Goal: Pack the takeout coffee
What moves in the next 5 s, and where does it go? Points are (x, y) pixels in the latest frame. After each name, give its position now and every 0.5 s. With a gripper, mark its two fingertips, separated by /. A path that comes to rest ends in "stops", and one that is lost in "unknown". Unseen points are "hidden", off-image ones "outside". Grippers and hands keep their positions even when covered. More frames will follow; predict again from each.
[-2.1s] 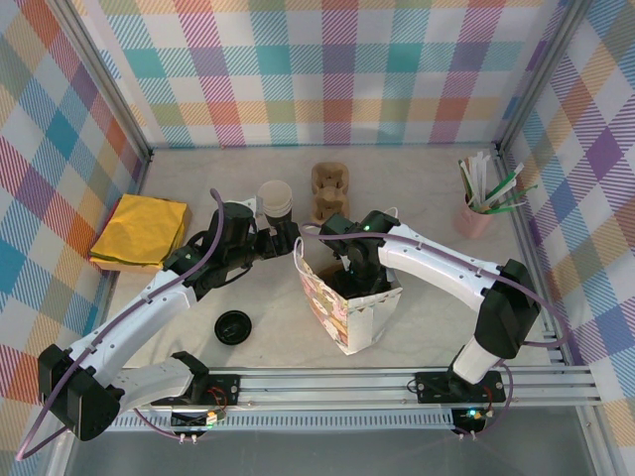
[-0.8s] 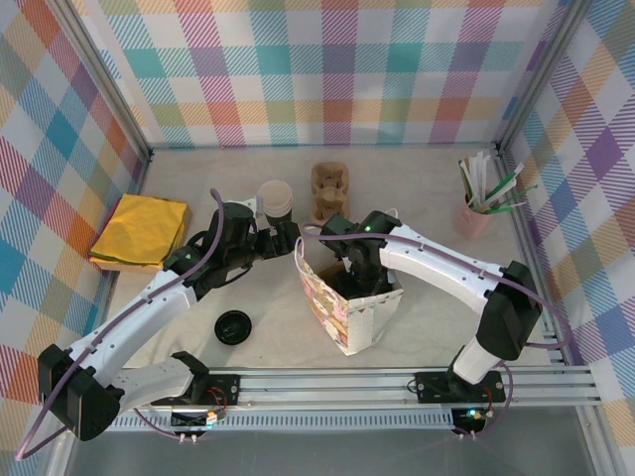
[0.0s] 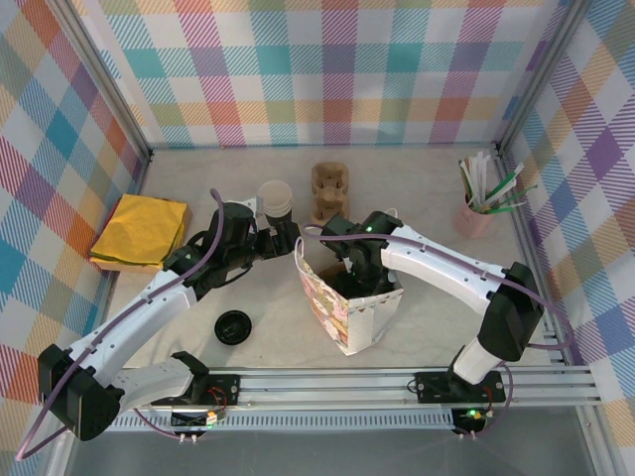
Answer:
patterned paper bag: (348, 291) (348, 292) (348, 292) (355, 297) (361, 301) (362, 301) (361, 300) (360, 299) (359, 295) (353, 288) (348, 280)
black lidded coffee cup: (344, 296) (345, 297) (347, 297) (350, 299) (353, 300) (353, 298) (353, 297) (352, 296) (351, 294) (346, 288) (342, 282)
brown cardboard cup carrier: (340, 290) (340, 290) (340, 290) (346, 295) (351, 300) (352, 301) (351, 300) (351, 298) (350, 296) (344, 289) (339, 282)
robot's left gripper: (265, 239)/(295, 232) (265, 239)/(295, 232) (265, 239)/(295, 232) (268, 239)/(297, 231) (287, 220)/(312, 219) (289, 225)/(313, 226) (298, 235)/(316, 239) (310, 237)/(326, 241) (317, 232)/(323, 234) (312, 224)/(315, 225) (302, 215)/(307, 216)
robot's right gripper: (347, 307)/(373, 298) (348, 308)/(373, 299) (348, 308)/(374, 300) (348, 308)/(374, 300) (354, 312)/(380, 304) (354, 310)/(380, 301) (353, 306)/(379, 297) (353, 306)/(379, 297) (353, 306)/(379, 297) (342, 295)/(367, 286) (339, 289)/(364, 279)

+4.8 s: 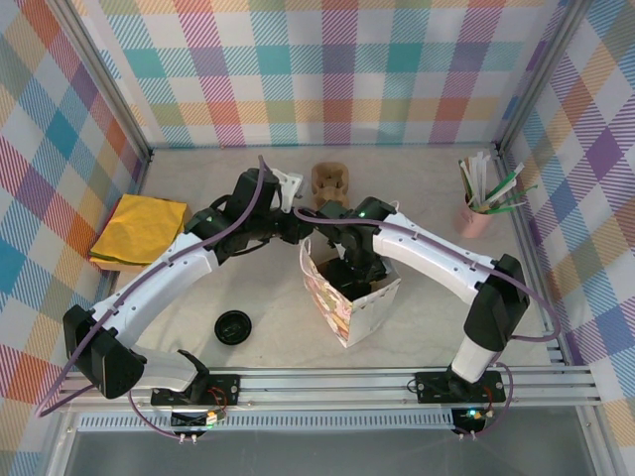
patterned paper bag: (349, 283) (346, 275) (343, 271) stops
black lidded coffee cup: (343, 284) (340, 279) (339, 277) (341, 277) (343, 278) (345, 280) (346, 280) (345, 276) (347, 268) stops
robot's left gripper: (307, 219)/(312, 220) (297, 211)/(303, 212) stops
robot's right gripper: (340, 292)/(365, 283) (337, 285)/(361, 275) (336, 283)/(361, 273) (337, 282)/(363, 273) (341, 285)/(366, 277) (343, 288)/(368, 279) (343, 287)/(368, 278) (340, 276)/(365, 267) (340, 257)/(367, 248) (345, 251)/(372, 241) (345, 262)/(371, 252)

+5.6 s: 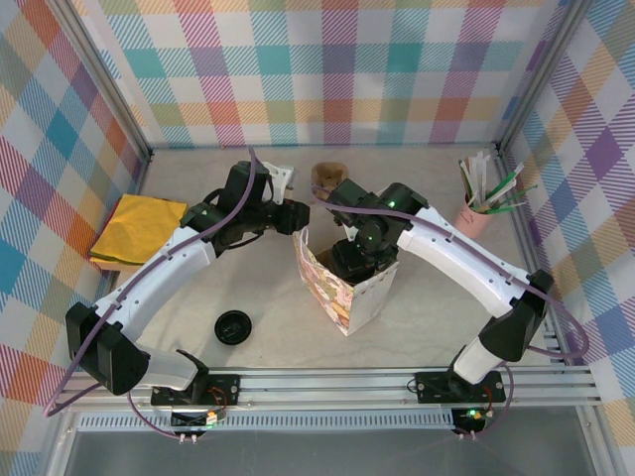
robot's right gripper: (343, 270)/(369, 260) (341, 270)/(367, 260) (335, 266)/(361, 256) (341, 276)/(367, 266) (342, 280)/(367, 270) (343, 284)/(368, 275) (345, 286)/(370, 277) stops

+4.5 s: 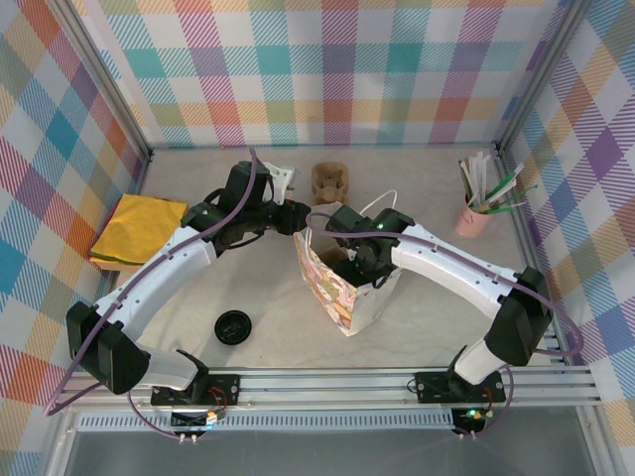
black lidded coffee cup: (349, 283) (350, 283) (352, 284) (352, 285) (350, 280) (347, 275) (347, 266) (350, 254) (360, 237) (369, 221) (416, 223)
robot's right gripper: (346, 288)/(371, 280) (346, 289)/(371, 280) (347, 290)/(372, 282) (347, 291)/(372, 283) (347, 292)/(373, 284) (345, 284)/(371, 276) (343, 261)/(369, 252) (346, 244)/(374, 235) (350, 239)/(379, 231) (369, 225)/(400, 217) (415, 229)/(447, 223)

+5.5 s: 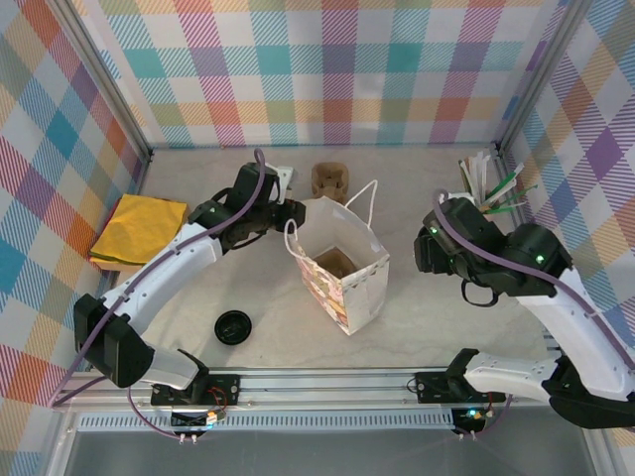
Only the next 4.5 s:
patterned paper bag: (341, 265) (332, 253) stops
black lidded coffee cup: (433, 243) (415, 276) (407, 283) (404, 288) (406, 290) stops
brown cardboard cup carrier: (337, 273) (325, 263) stops
robot's right gripper: (426, 247)/(460, 243) (411, 268)/(440, 268) (399, 276)/(426, 276) (397, 284)/(425, 283) (395, 285)/(428, 284) (396, 277)/(429, 277) (397, 283)/(429, 283) stops

